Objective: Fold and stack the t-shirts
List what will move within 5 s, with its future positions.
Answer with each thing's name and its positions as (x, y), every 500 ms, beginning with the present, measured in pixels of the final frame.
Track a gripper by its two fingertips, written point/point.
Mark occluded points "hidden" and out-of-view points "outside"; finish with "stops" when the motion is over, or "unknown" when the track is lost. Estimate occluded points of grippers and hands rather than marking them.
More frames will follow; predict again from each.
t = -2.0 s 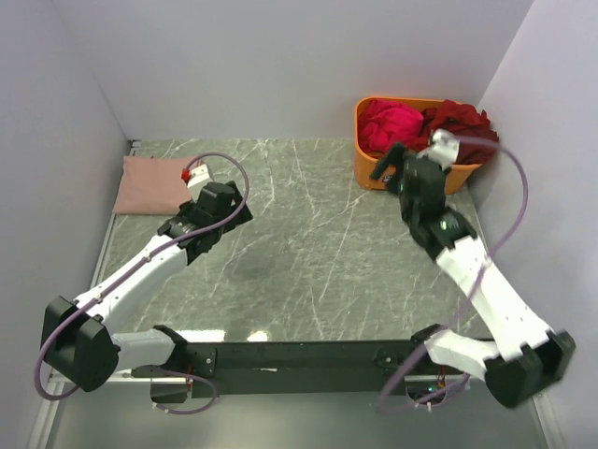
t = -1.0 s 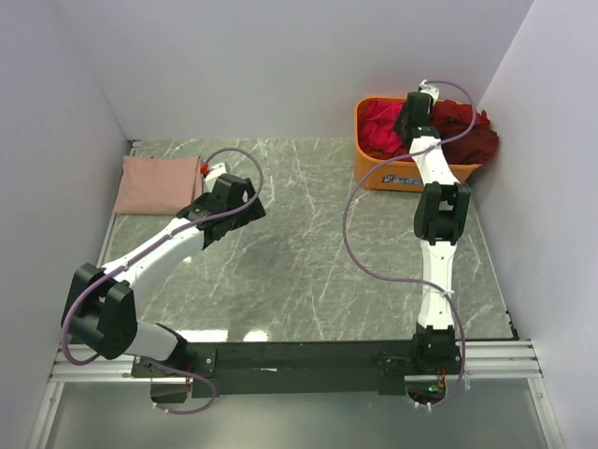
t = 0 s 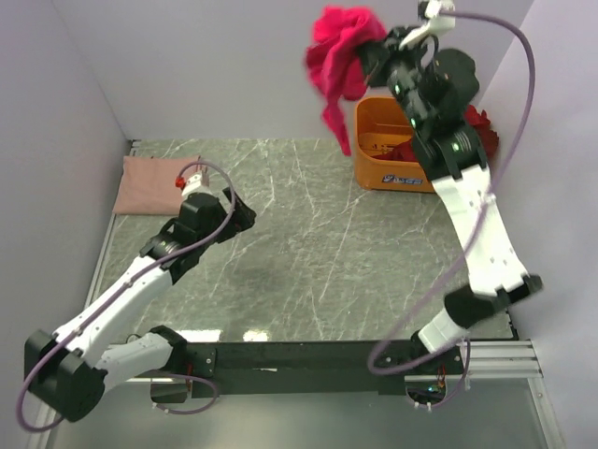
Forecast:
bright pink-red t-shirt: (341, 64) (316, 249) (315, 257) (316, 256) (318, 252) (330, 249) (336, 250) (339, 251) (316, 214) (327, 216) (292, 197)
robot's left gripper: (226, 226)/(254, 213) (208, 255)/(235, 238) (210, 275)/(237, 258) (203, 275)/(230, 256) (207, 271)/(234, 253) (245, 244)/(271, 233) (274, 238)/(290, 233) (288, 240)/(288, 240) (249, 171)/(249, 171) (130, 150)/(130, 150) (172, 97)/(172, 97)
robot's right gripper: (362, 41)/(362, 41) (358, 225)/(380, 232) (294, 283)/(318, 275) (272, 299)/(295, 289) (299, 292)/(299, 292) (373, 248)/(373, 248) (384, 248)/(384, 248) (389, 243)/(389, 243) (429, 189)/(429, 189) (511, 170)/(511, 170) (425, 93)/(425, 93)

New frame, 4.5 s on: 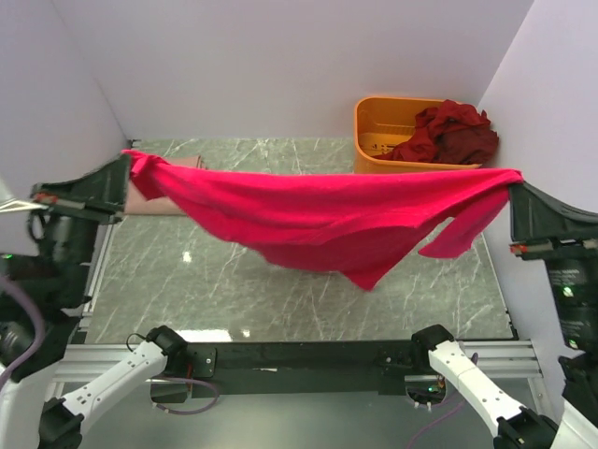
bright pink-red t-shirt: (327, 216) (292, 197) (274, 197) (276, 229) (278, 251) (278, 251) (291, 249) (314, 249) (326, 249) (331, 245) (342, 238)
robot's left gripper: (130, 150)/(130, 150) (172, 97)/(172, 97) (125, 45)/(125, 45) (173, 245)/(175, 244) (171, 261)/(189, 234) (220, 226)/(242, 207) (249, 231)/(272, 217) (309, 229)/(335, 223) (245, 200)/(269, 187) (247, 215)/(270, 202) (242, 257)/(269, 244)
robot's right gripper: (511, 170)/(511, 170) (425, 93)/(425, 93) (400, 31)/(400, 31) (383, 209)/(383, 209) (366, 248)/(391, 253) (307, 285)/(332, 284) (344, 257)/(368, 266) (397, 247)/(420, 262) (304, 273)/(331, 271) (316, 277)/(343, 279) (375, 249)/(402, 257)

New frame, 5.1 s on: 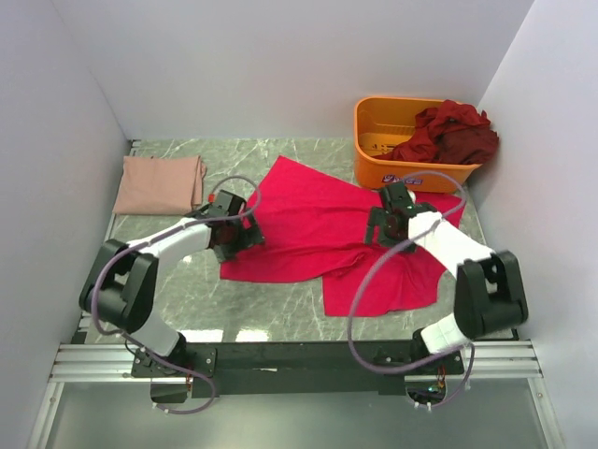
bright pink-red t-shirt: (344, 238) (344, 238) (344, 238) (343, 239) (344, 237) (344, 213) (316, 181) (309, 226) (305, 279) (300, 288) (299, 281)
robot's left gripper: (236, 257)/(262, 244) (205, 282)/(230, 264) (229, 270)/(231, 268) (227, 272)/(227, 272) (227, 263)/(227, 263) (229, 166)/(229, 166) (173, 101)/(173, 101) (41, 118)/(41, 118) (175, 137)/(175, 137) (213, 203)/(213, 203) (213, 195)/(213, 195)
robot's right gripper: (370, 245)/(398, 251) (323, 288)/(351, 281) (328, 294)/(356, 288) (320, 308)/(346, 299) (344, 301)/(344, 301) (415, 175)/(415, 175) (487, 110)/(487, 110) outside (447, 116)/(447, 116) (378, 188)/(378, 188) (381, 188)/(381, 188)

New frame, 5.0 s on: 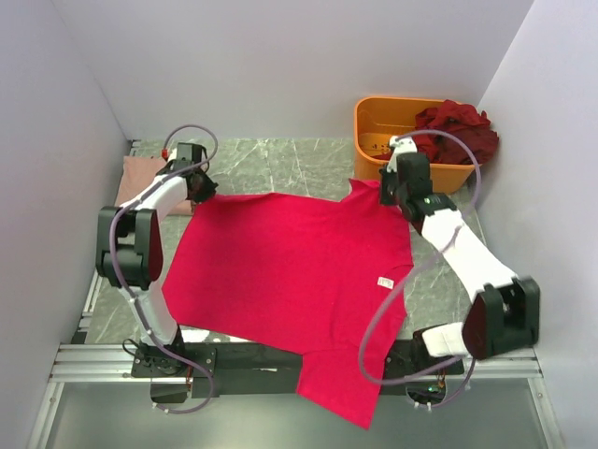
bright pink-red t-shirt: (299, 281) (297, 292) (292, 300) stops
robot's left gripper: (212, 195)/(212, 195) (201, 220)/(201, 220) (184, 229)/(184, 229) (180, 226)/(184, 222) (165, 231)/(185, 206) (202, 234)/(224, 213) (201, 230)/(223, 210) (195, 227)/(217, 207) (190, 228)/(213, 209) stops
robot's right gripper: (381, 190)/(381, 190) (374, 245)/(374, 245) (380, 274)/(380, 274) (371, 285)/(371, 285) (356, 297)/(373, 301) (356, 287)/(373, 289) (359, 298)/(359, 298) (339, 323)/(339, 323) (330, 326)/(350, 319) (328, 303)/(352, 303) (291, 308)/(312, 299)

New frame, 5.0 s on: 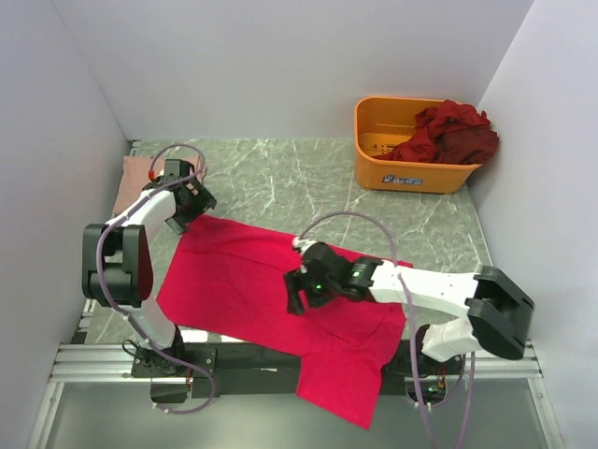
bright pink-red t-shirt: (294, 301) (294, 301) (294, 294) (309, 266) (321, 254) (321, 254) (321, 254) (321, 254) (321, 254) (321, 251) (315, 237)
robot's left gripper: (189, 228)/(212, 208) (193, 231)/(216, 211) (210, 234)/(233, 216) (231, 211)/(253, 195) (227, 201)/(251, 185) (191, 280)/(215, 257) (193, 292)/(201, 282) (202, 280)/(202, 280) (200, 283)/(200, 283) (202, 276)/(202, 276) (208, 250)/(208, 250)
robot's right gripper: (289, 310)/(309, 300) (330, 285)/(355, 286) (357, 265)/(378, 275) (374, 227)/(393, 238) (382, 215)/(403, 224) (379, 253)/(402, 264) (377, 277)/(401, 287) (359, 320)/(383, 324) (363, 337)/(382, 339) (382, 312)/(382, 312) (394, 257)/(394, 257)

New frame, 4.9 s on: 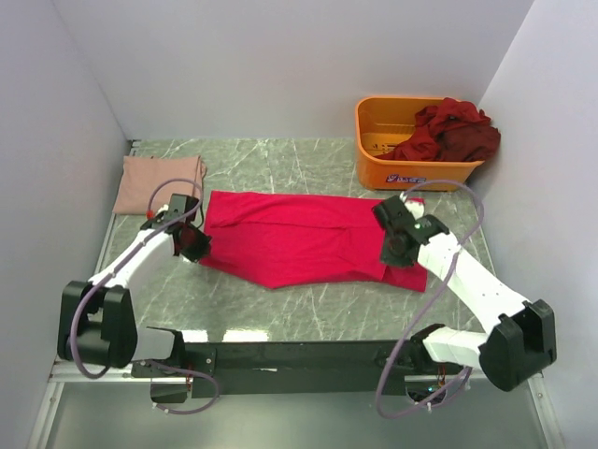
robot's left gripper: (208, 252)/(208, 252) (208, 231)/(208, 231) (201, 234)/(221, 212) (213, 220)/(236, 200) (213, 224)/(236, 204) (213, 227)/(236, 207) (210, 236)/(234, 217) (201, 234)/(225, 214) (215, 230)/(238, 211) (212, 232)/(234, 214) (211, 232)/(234, 214)
robot's right gripper: (392, 263)/(392, 263) (393, 227)/(393, 227) (377, 206)/(393, 209) (357, 232)/(380, 238) (342, 209)/(364, 214) (354, 228)/(378, 231) (348, 224)/(371, 229) (331, 199)/(353, 203) (353, 225)/(376, 230) (361, 214)/(385, 216) (393, 210)/(417, 209)

